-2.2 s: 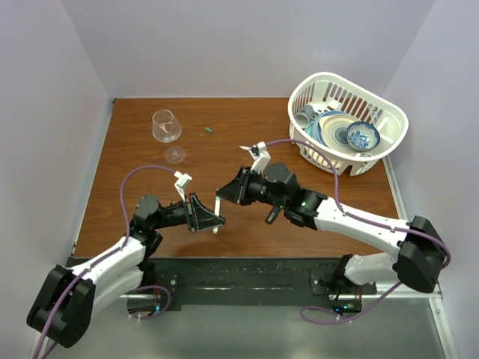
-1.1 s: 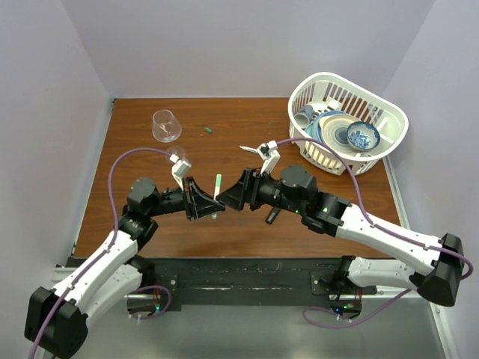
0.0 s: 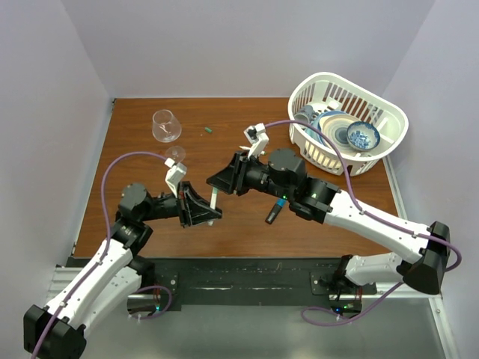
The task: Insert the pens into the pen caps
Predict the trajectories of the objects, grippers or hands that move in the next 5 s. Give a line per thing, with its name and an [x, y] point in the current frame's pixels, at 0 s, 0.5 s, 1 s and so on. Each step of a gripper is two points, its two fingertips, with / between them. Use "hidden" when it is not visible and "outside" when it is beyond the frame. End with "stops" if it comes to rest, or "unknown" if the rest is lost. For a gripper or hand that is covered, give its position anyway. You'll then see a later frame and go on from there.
white pen with light green cap: [213, 204] [218, 206] [218, 206] [217, 209] [217, 213] [215, 212] [213, 211] [212, 215] [209, 189] [221, 191] [228, 195]
robot's left gripper: [221, 212]/[221, 213] [224, 214]/[224, 215] [225, 213]/[225, 214] [225, 215]/[225, 216] [224, 220]/[224, 221] [223, 218]/[223, 219] [220, 217]/[220, 218] [219, 222]/[219, 223] [216, 196]/[217, 197] [226, 201]/[228, 201] [231, 204]/[233, 204]
robot's right gripper: [207, 180]/[211, 179] [214, 185]/[216, 184] [213, 186]/[215, 185] [213, 191]/[215, 190] [211, 197]/[213, 196] [212, 197]/[214, 196] [207, 200]/[209, 199] [207, 206]/[209, 204] [215, 220]/[232, 213] [243, 216]/[262, 211] [245, 218]/[266, 214]

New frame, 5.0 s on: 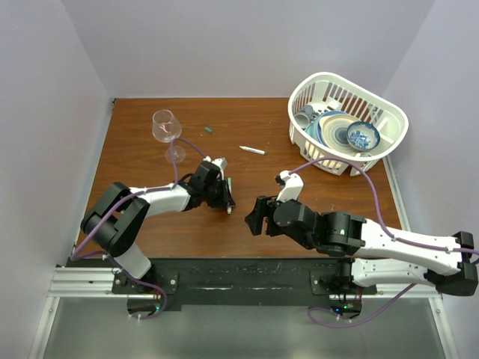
white pen with light green cap: [229, 196] [244, 201] [257, 204] stops
white marker pen: [252, 150] [252, 150] [252, 150] [252, 150] [252, 150] [252, 150] [254, 156] [257, 168] [238, 171] [233, 174] [229, 176]
robot's left gripper: [231, 204]/[233, 204] [225, 204]/[233, 204] [199, 186]/[222, 188] [186, 188]/[209, 194] [185, 187]/[208, 193] [184, 187]/[208, 193] [184, 187]/[208, 192] [193, 186]/[215, 186] [212, 173]/[230, 170] [215, 167]/[234, 163] [228, 164]/[232, 163]
robot's right gripper: [246, 218]/[267, 214] [253, 205]/[274, 202] [250, 157]/[269, 154] [244, 151]/[256, 145] [250, 153]/[261, 146] [252, 155]/[262, 148] [255, 154]/[260, 151] [261, 172]/[261, 172] [242, 178]/[242, 178] [237, 179]/[237, 179] [233, 181]/[234, 180]

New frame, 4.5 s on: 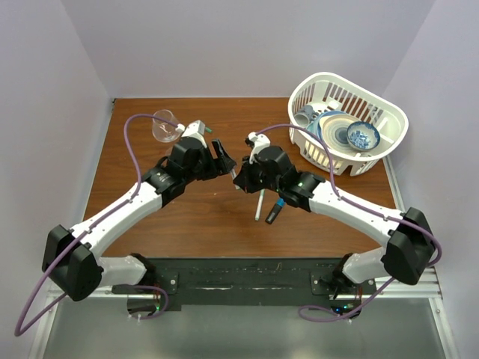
white marker pen: [233, 174] [228, 176] [231, 177] [236, 176] [252, 169] [258, 166] [263, 163] [268, 159] [270, 158] [273, 158] [276, 159]
robot's left gripper: [216, 167]/[234, 163] [231, 164]/[232, 163] [235, 162]/[236, 162] [225, 159]/[240, 158] [207, 123]/[220, 123] [209, 124]/[221, 127] [211, 121]/[225, 125] [205, 124]/[218, 128] [205, 125]/[218, 129] [207, 126]/[217, 129] [203, 134]/[213, 136]
robot's right gripper: [236, 180]/[236, 180] [233, 181]/[233, 181] [227, 186]/[233, 184] [232, 186]/[234, 185] [250, 181]/[251, 181] [254, 181]/[256, 180] [258, 177]/[260, 177] [265, 173]/[267, 173] [266, 173]/[268, 172] [268, 171]/[270, 171] [271, 173]/[273, 172]

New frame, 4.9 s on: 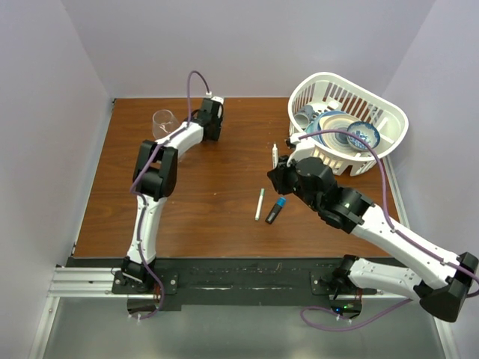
white marker pen: [275, 159] [280, 161] [281, 160] [284, 160] [287, 161] [288, 162] [290, 163] [297, 164] [301, 166] stops
robot's left gripper: [203, 133]/[213, 136] [202, 131]/[215, 134] [206, 127]/[218, 129] [208, 128]/[215, 130] [208, 133]/[213, 134] [208, 131]/[214, 132] [214, 134]/[216, 134] [226, 180]/[227, 181] [214, 190]/[215, 191] [215, 188]/[217, 197] [211, 157]/[218, 162]
robot's right gripper: [270, 172]/[272, 172] [274, 175]/[277, 174] [276, 174]/[278, 174] [278, 175]/[281, 174] [285, 174]/[287, 174] [285, 176]/[287, 175] [284, 176]/[286, 176] [289, 176]/[292, 176] [293, 178]/[295, 178] stops

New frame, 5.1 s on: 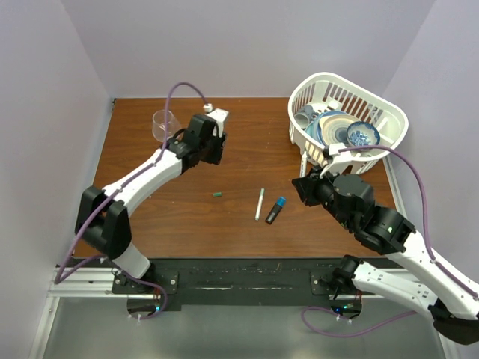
white marker pen: [303, 167] [305, 167] [308, 170] [307, 170] [306, 170] [309, 171] [309, 172] [274, 185] [244, 188] [235, 186] [231, 186]
small dark green pen cap: [217, 194] [217, 194] [217, 194] [217, 194] [217, 194] [217, 194] [217, 194] [213, 186] [217, 162] [220, 158] [221, 158]
robot's left gripper: [211, 153]/[220, 156] [201, 183]/[209, 174] [209, 198]/[213, 188] [214, 198]/[217, 189] [216, 195]/[218, 191] [215, 196]/[217, 193] [215, 196]/[216, 194] [209, 182]/[210, 180] [214, 161]/[215, 160] [220, 159]/[221, 158] [221, 158]/[222, 158]
robot's right gripper: [295, 179]/[297, 179] [297, 178]/[299, 178] [298, 180]/[300, 180] [297, 182]/[299, 181] [298, 181]/[300, 181] [300, 182]/[302, 181] [299, 183]/[301, 183] [266, 202]/[268, 201] [238, 205]/[239, 205] [229, 202]/[230, 201] [226, 203]/[227, 202]

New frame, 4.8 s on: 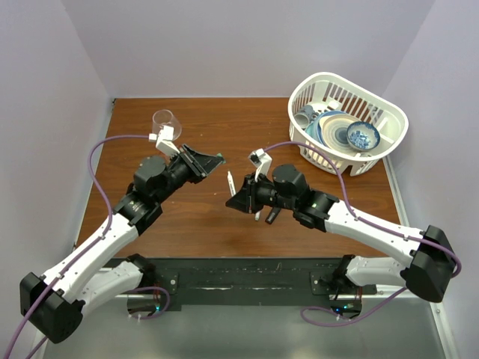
small dark green pen cap: [221, 158] [222, 160] [222, 165] [220, 163] [220, 160] [219, 161] [220, 165] [220, 167] [219, 164] [219, 165] [220, 168]
robot's left gripper: [220, 158]/[221, 158] [221, 160]/[222, 160] [222, 166]/[223, 165] [219, 164]/[220, 163] [219, 160]/[220, 160] [218, 161]/[219, 160] [220, 166]/[221, 165] stops

